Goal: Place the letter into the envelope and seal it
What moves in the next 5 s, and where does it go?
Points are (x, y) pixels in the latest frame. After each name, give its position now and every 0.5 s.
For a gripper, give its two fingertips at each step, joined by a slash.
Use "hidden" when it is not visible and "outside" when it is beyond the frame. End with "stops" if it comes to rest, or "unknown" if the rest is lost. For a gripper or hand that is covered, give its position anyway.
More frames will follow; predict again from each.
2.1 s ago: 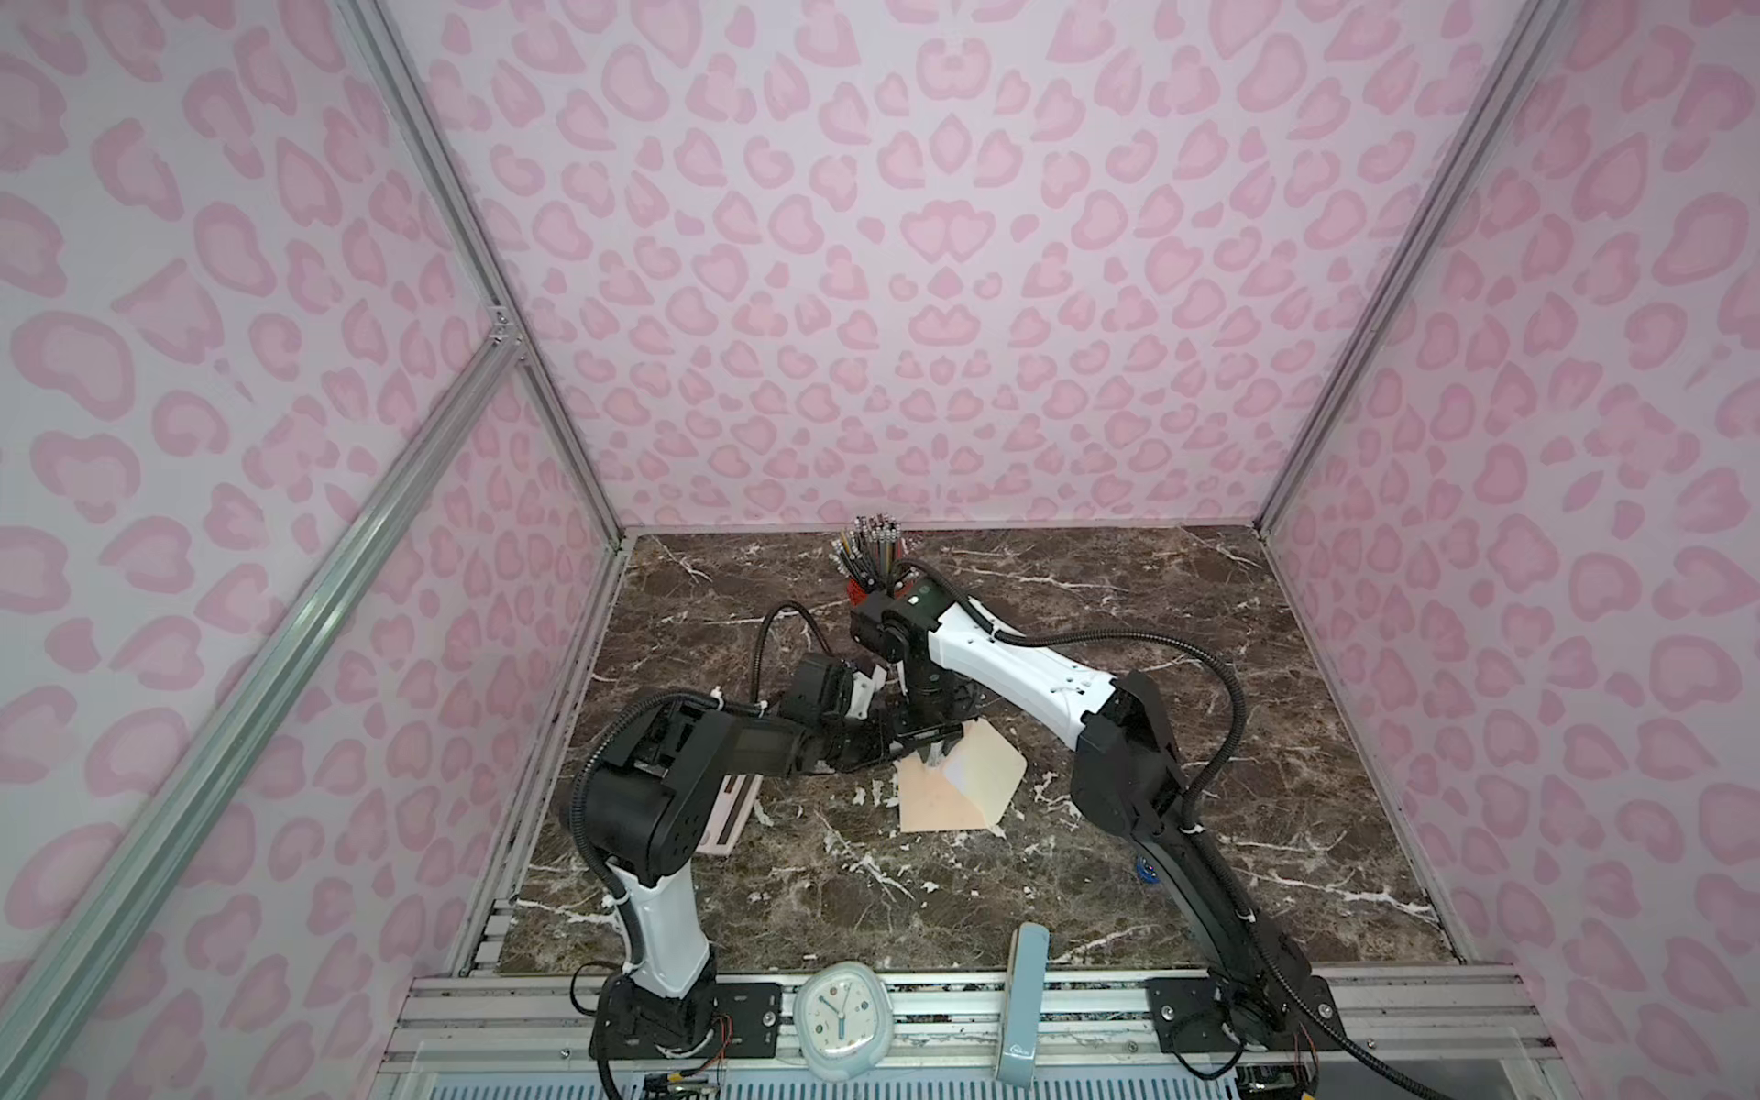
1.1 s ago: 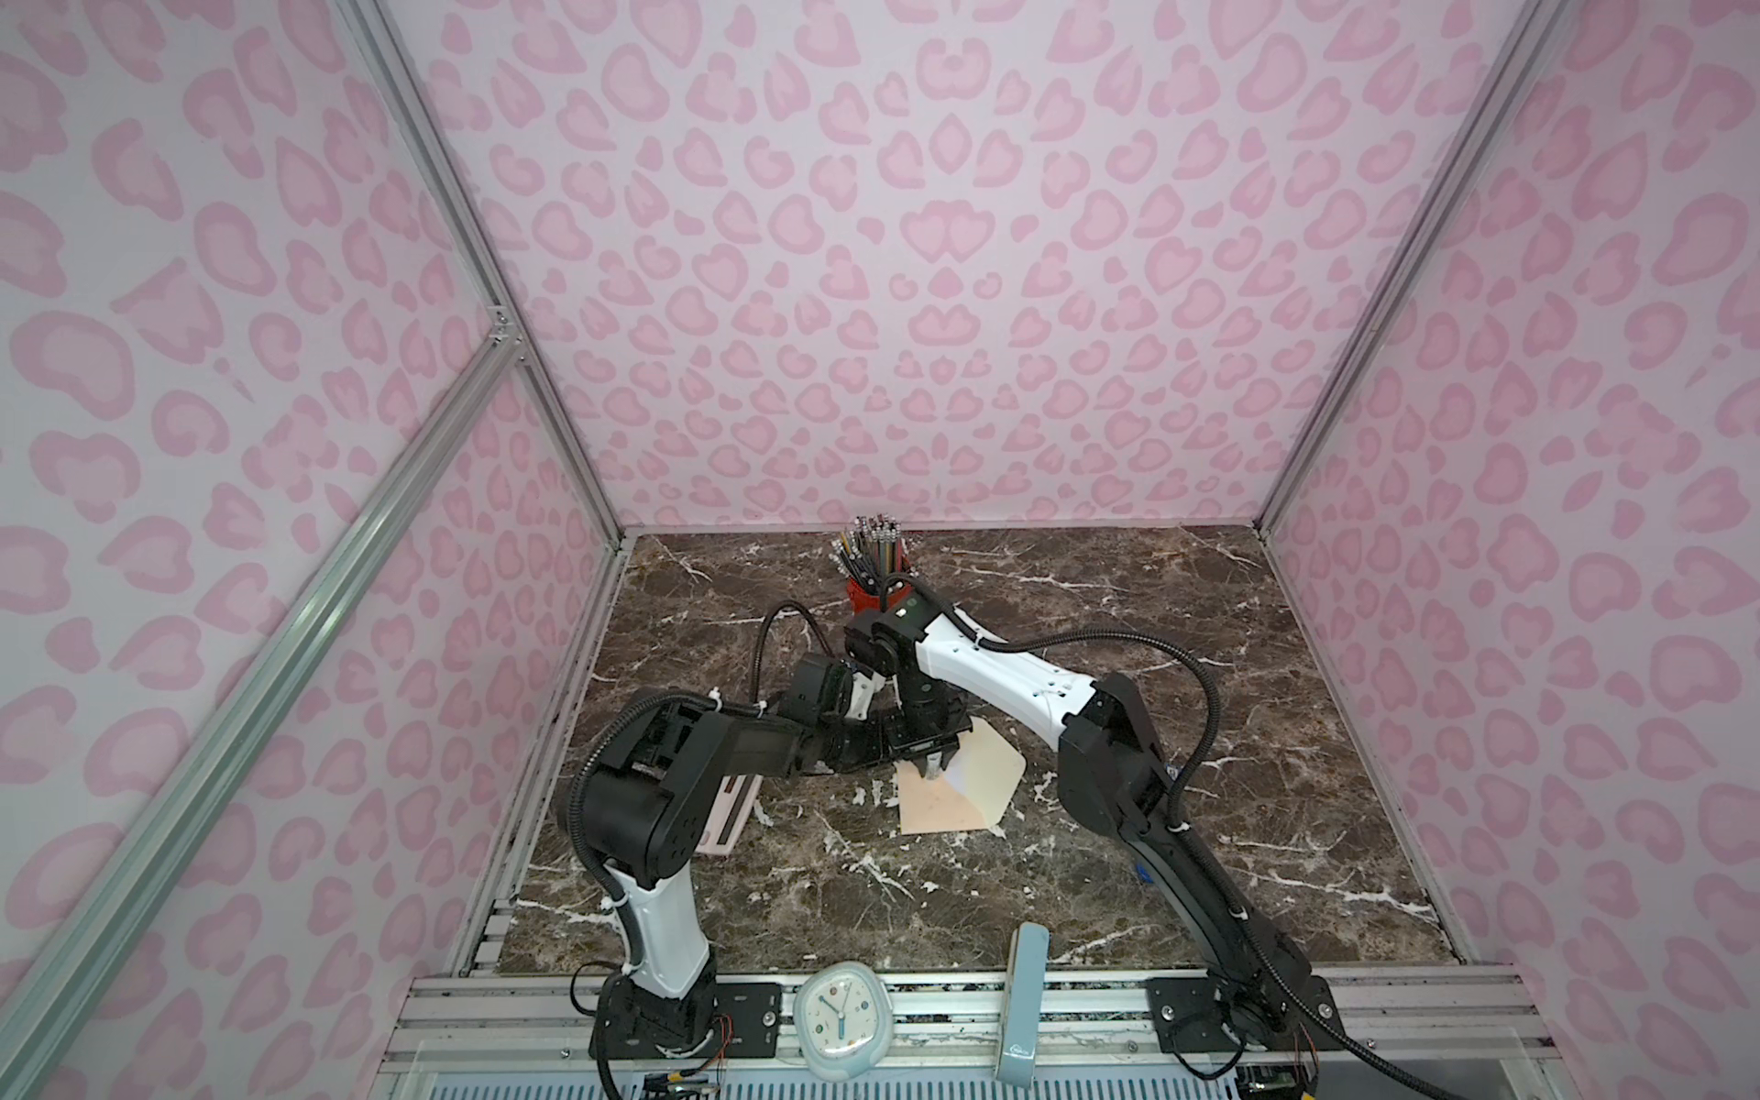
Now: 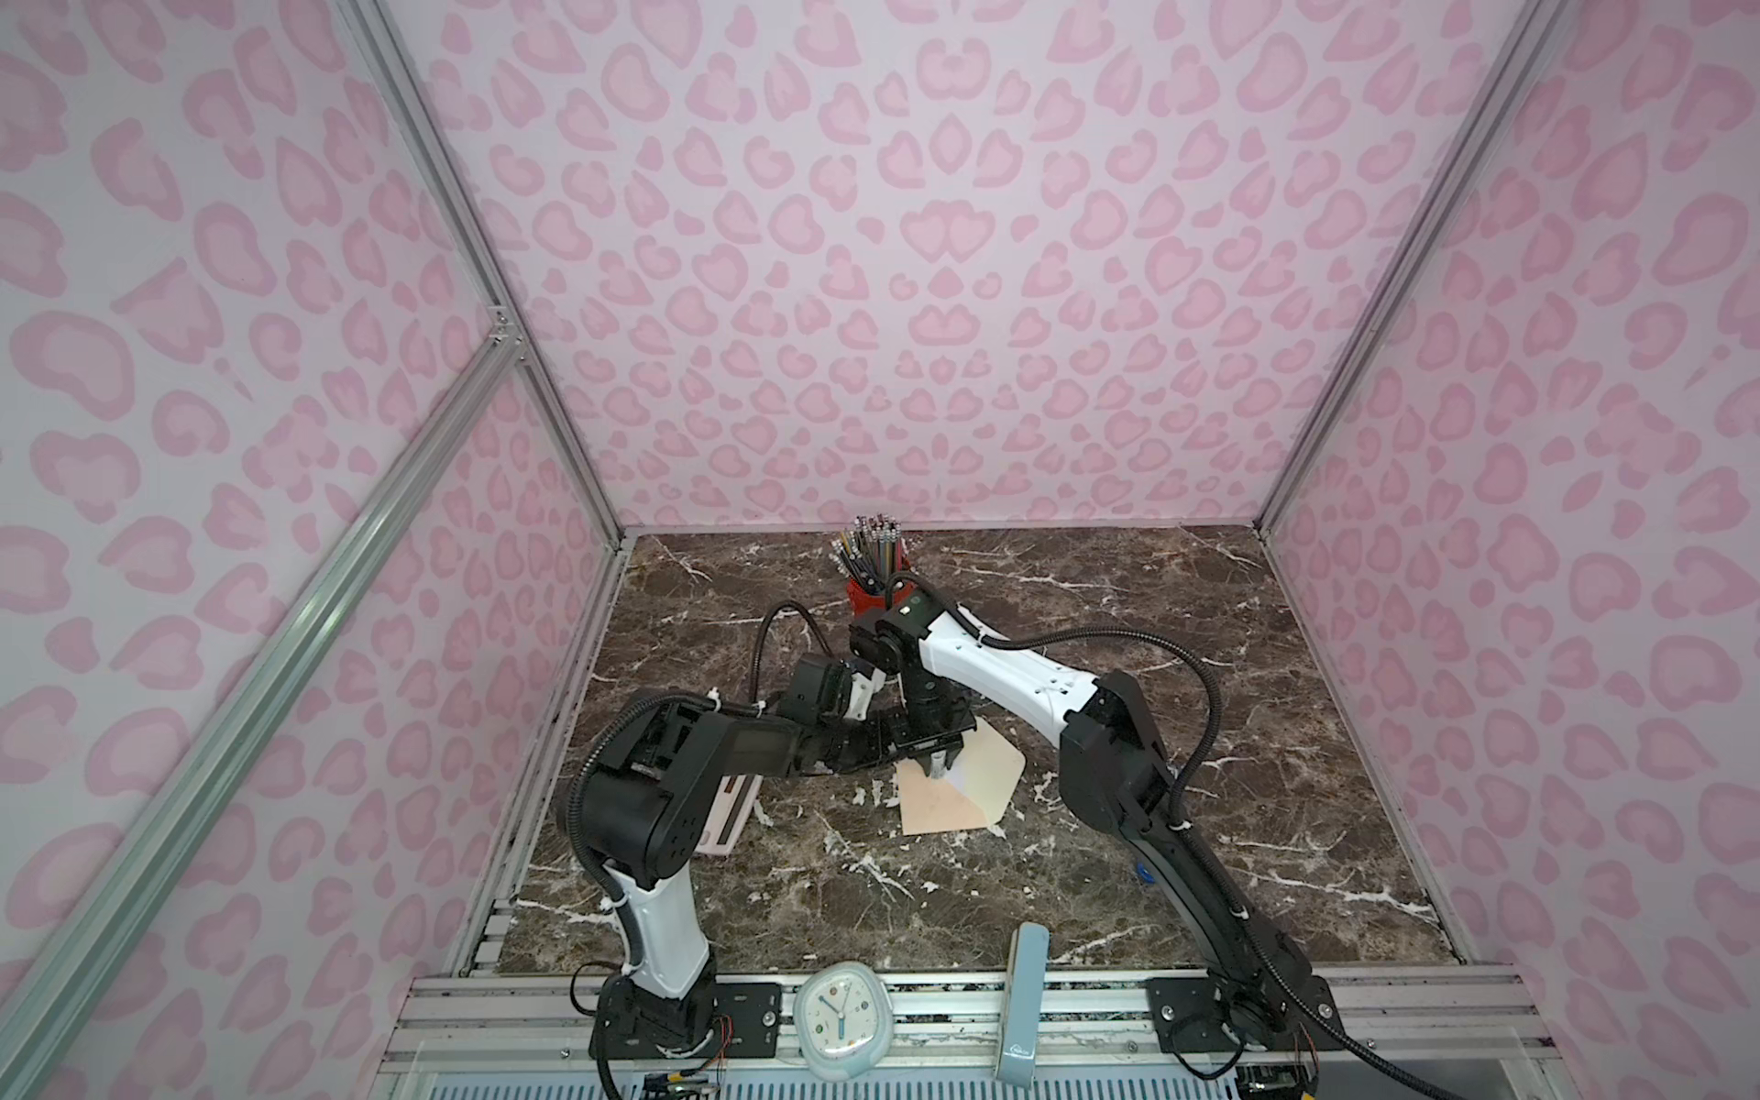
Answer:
white glue stick: (938, 754) (945, 750) (963, 742) (985, 710) (1000, 709) (978, 690) (973, 685) (973, 690) (973, 698) (968, 687) (952, 687)
robot's left gripper: (909, 752)/(910, 752) (909, 752)/(910, 752) (908, 753)/(908, 753) (892, 740)/(904, 737) (868, 670)/(899, 667) (908, 693)/(936, 692) (955, 673)/(975, 675) (975, 664)/(982, 663) stops
robot's right gripper: (934, 773)/(946, 770) (931, 766)/(943, 762) (962, 755)/(975, 750) (980, 730)/(993, 727) (994, 708)/(1005, 704) (966, 687)/(977, 679) (962, 692)/(973, 683) (962, 698)/(973, 688) (969, 735)/(987, 716) (973, 733)/(976, 730) (978, 729)/(992, 717)

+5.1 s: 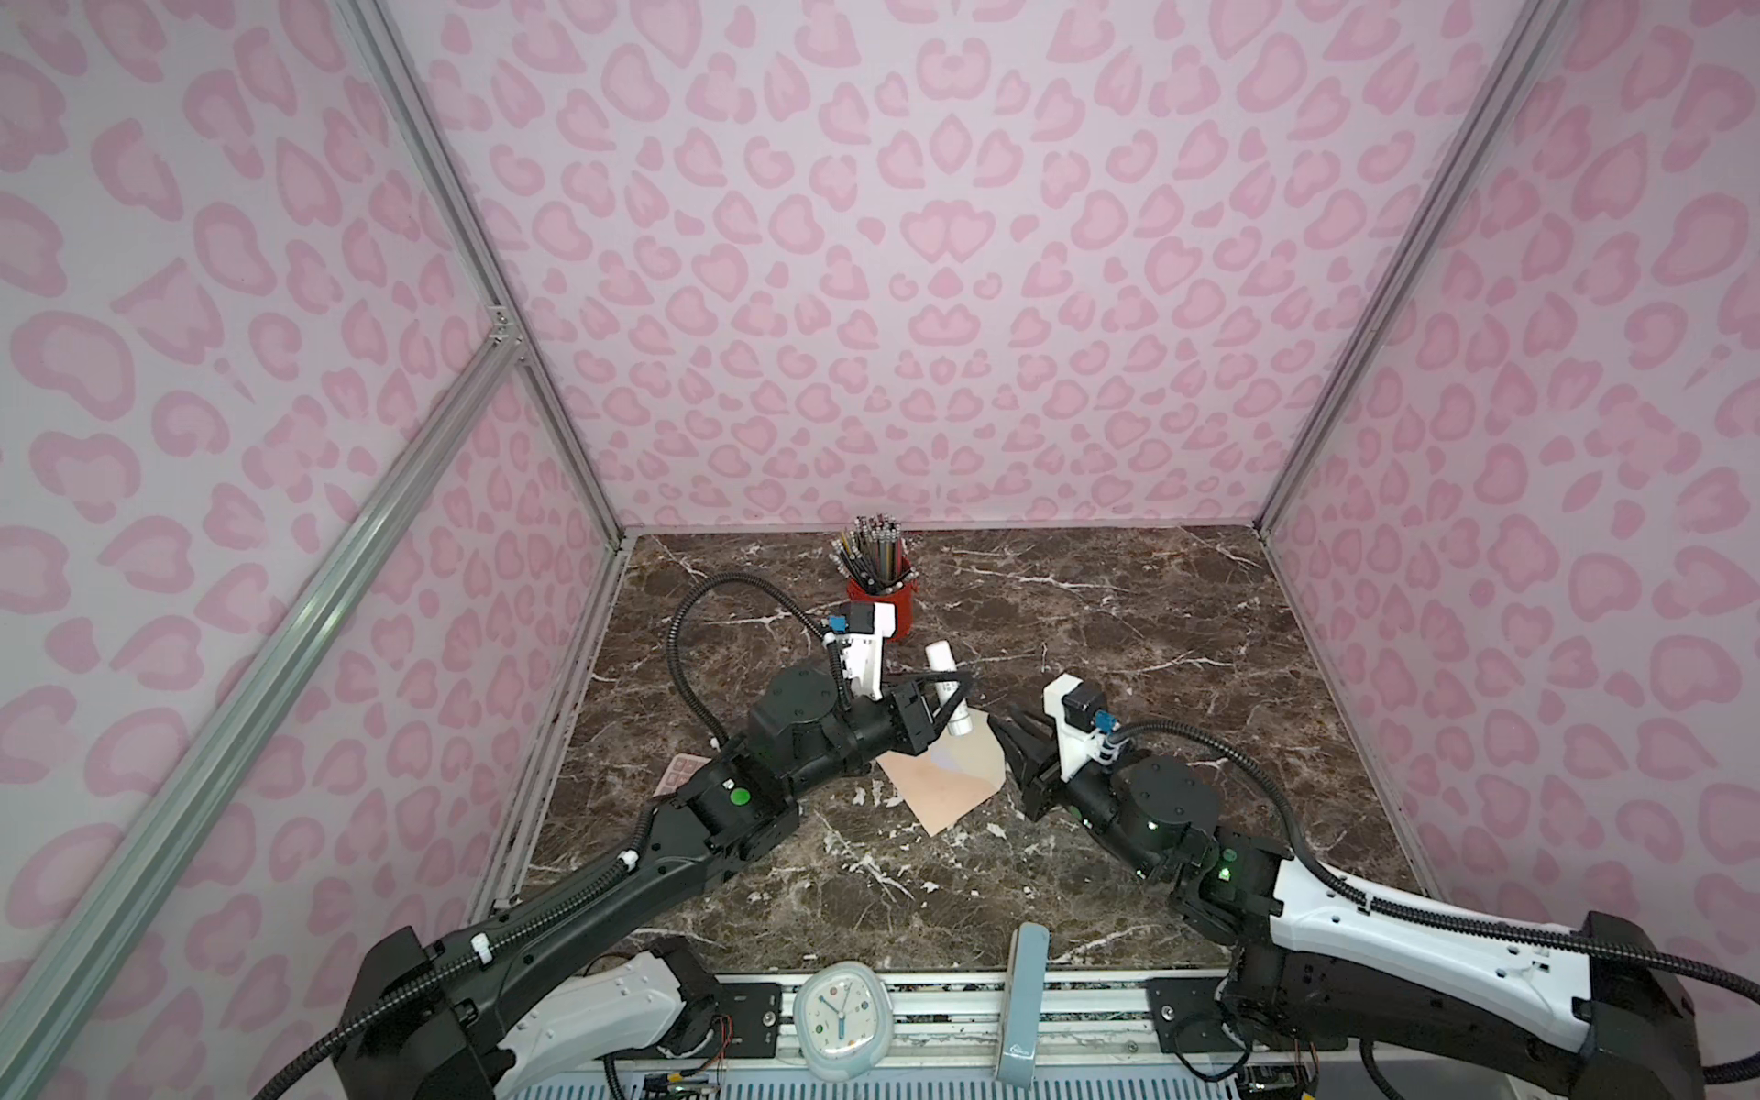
white glue stick: (949, 687) (888, 748) (889, 760) stops
robot's left gripper: (958, 676)/(970, 677) (897, 730)/(912, 726) (887, 742)/(900, 736) stops
robot's right gripper: (991, 716)/(1006, 705) (1022, 669)/(1038, 666) (1012, 686)/(1028, 686) (1014, 706)/(1023, 705) (1002, 722)/(1010, 721) (982, 739)/(988, 738) (960, 758)/(966, 756) (954, 756)/(959, 755) (947, 756)/(951, 754) stops

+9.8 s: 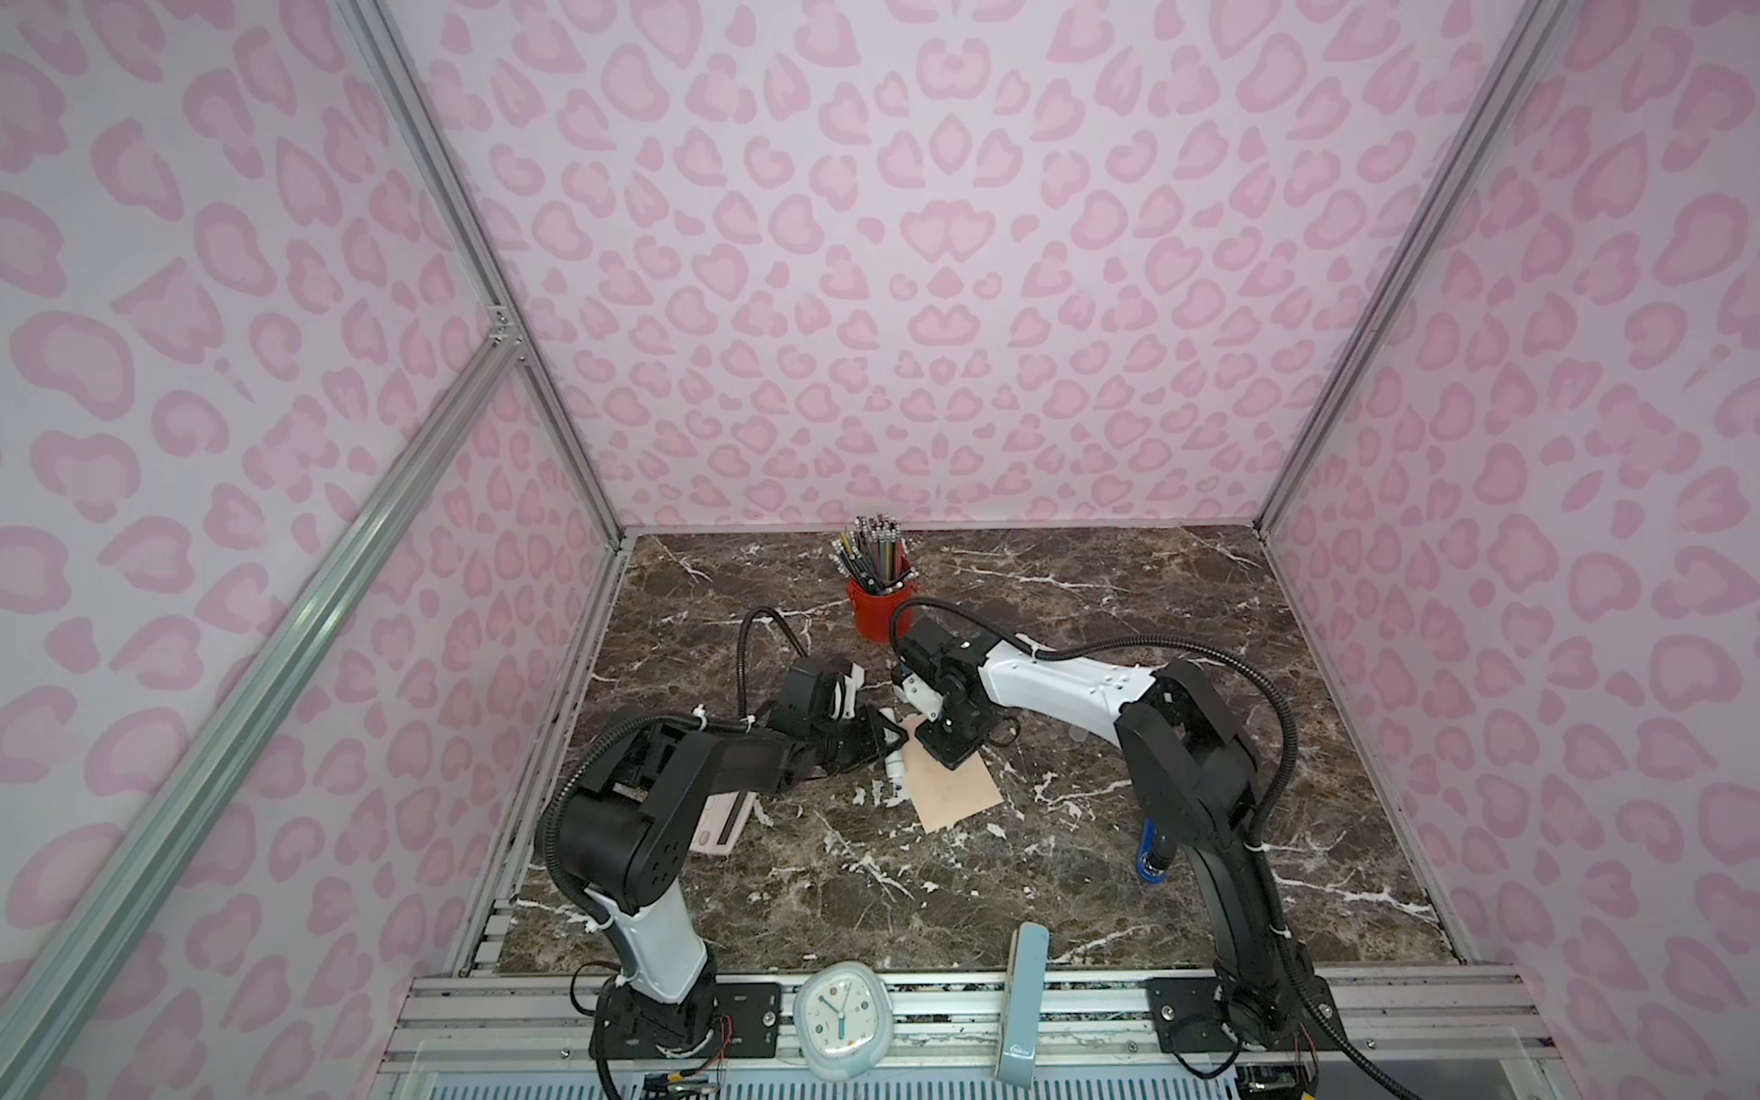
white glue stick: (891, 762) (891, 762) (891, 762) (891, 759) (884, 733) (875, 696) (875, 723) (935, 729) (948, 725) stops
robot's left gripper: (893, 744)/(905, 739) (893, 746)/(904, 740) (892, 745)/(904, 740) (892, 746)/(904, 740) (886, 734)/(898, 729) (881, 691)/(893, 688) (883, 709)/(896, 713) (943, 713)/(954, 723) (967, 710)/(977, 721) (969, 711)/(979, 723) (953, 697)/(965, 707)
robot's right gripper: (950, 771)/(954, 767) (943, 778)/(955, 768) (946, 771)/(955, 764) (960, 780)/(969, 774) (977, 757)/(988, 751) (992, 725)/(1008, 718) (964, 775)/(978, 752) (936, 789)/(950, 751) (939, 783)/(952, 747) (944, 768)/(950, 752) (943, 750)/(951, 738)

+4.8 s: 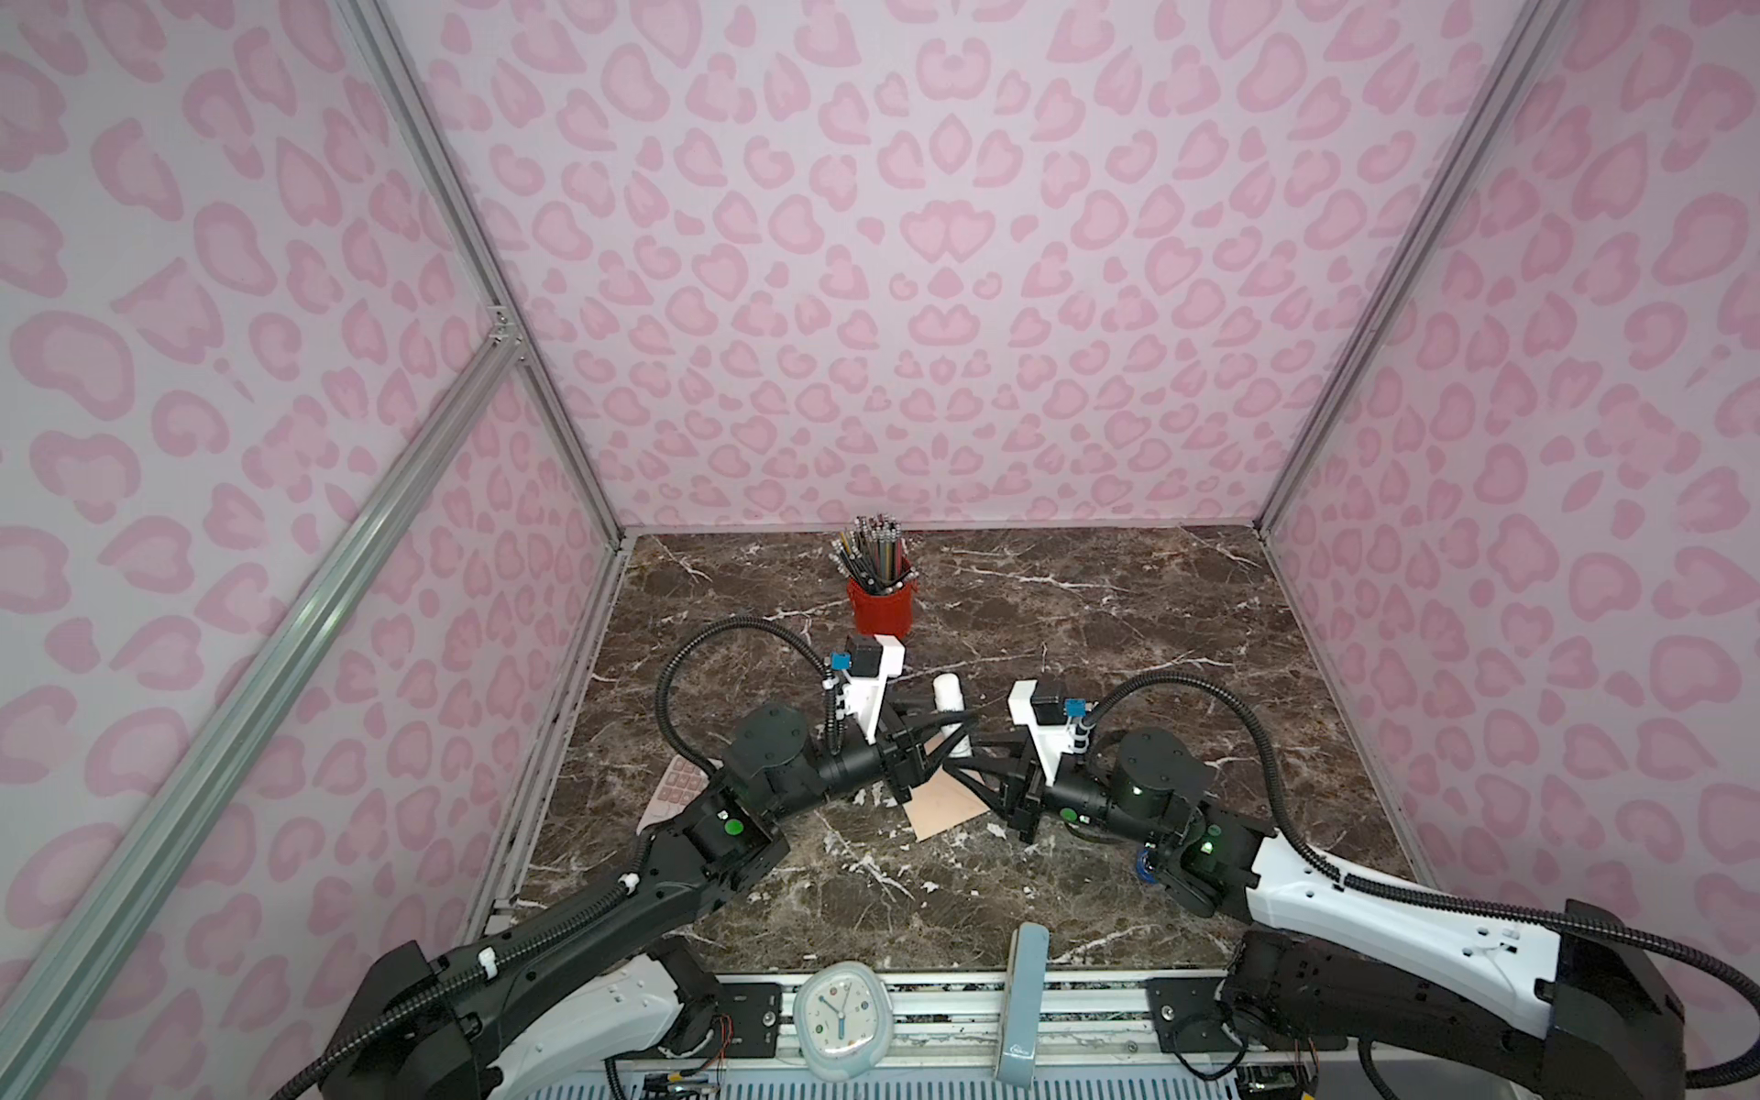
white glue stick: (951, 718) (939, 702) (918, 692) (912, 691) (950, 713) (959, 716) (957, 701) (956, 681) (930, 675) (938, 703) (958, 723)
robot's left gripper: (964, 705)/(974, 716) (944, 685)/(956, 693) (916, 680)/(930, 684) (912, 664)/(926, 670) (968, 700)/(975, 712) (978, 706)/(983, 719) (972, 688)/(980, 701) (966, 658)/(979, 667) (935, 654)/(949, 660) (954, 687)/(964, 697) (980, 714)/(986, 728)
robot's right gripper: (945, 759)/(952, 746) (935, 740)/(947, 728) (925, 749)/(948, 731) (973, 759)/(997, 732) (951, 778)/(964, 742) (951, 760)/(958, 739) (947, 742)/(954, 726) (943, 710)/(959, 699) (947, 742)/(974, 717) (955, 779)/(971, 748) (950, 779)/(958, 750)

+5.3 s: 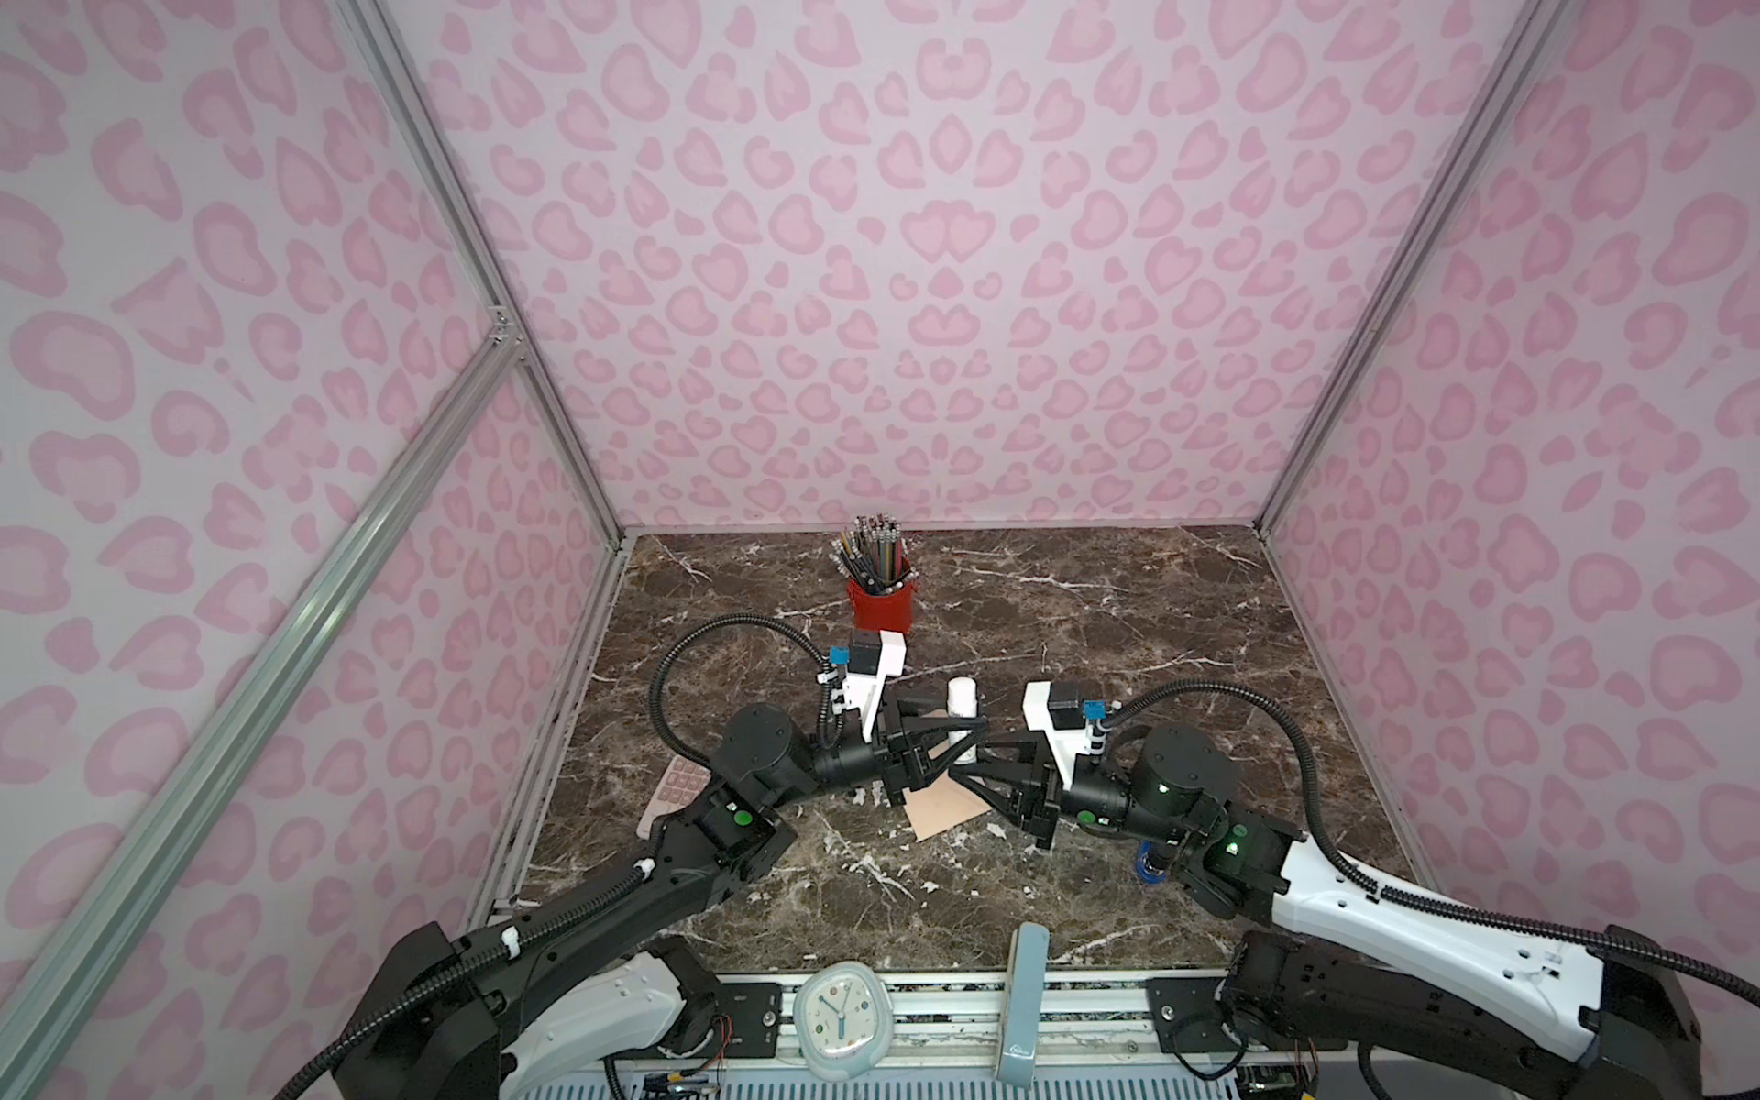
white glue stick: (963, 723) (946, 704) (937, 690) (884, 690) (891, 700) (926, 713) (953, 720) (946, 704) (945, 694) (939, 700) (955, 717)
robot's left gripper: (983, 712)/(988, 726) (961, 685)/(971, 698) (944, 658)/(958, 665) (887, 664)/(903, 669) (925, 687)/(937, 698) (972, 707)/(978, 721) (977, 707)/(982, 721) (965, 686)/(973, 699) (960, 670)/(971, 681) (947, 675)/(958, 686) (984, 709)/(985, 723)
robot's right gripper: (950, 769)/(954, 751) (937, 746)/(946, 731) (931, 718)/(947, 707) (964, 758)/(992, 730) (953, 769)/(968, 737) (948, 773)/(956, 742) (946, 764)/(950, 748) (939, 742)/(947, 731) (939, 731)/(953, 720) (968, 765)/(987, 739) (965, 784)/(973, 749)

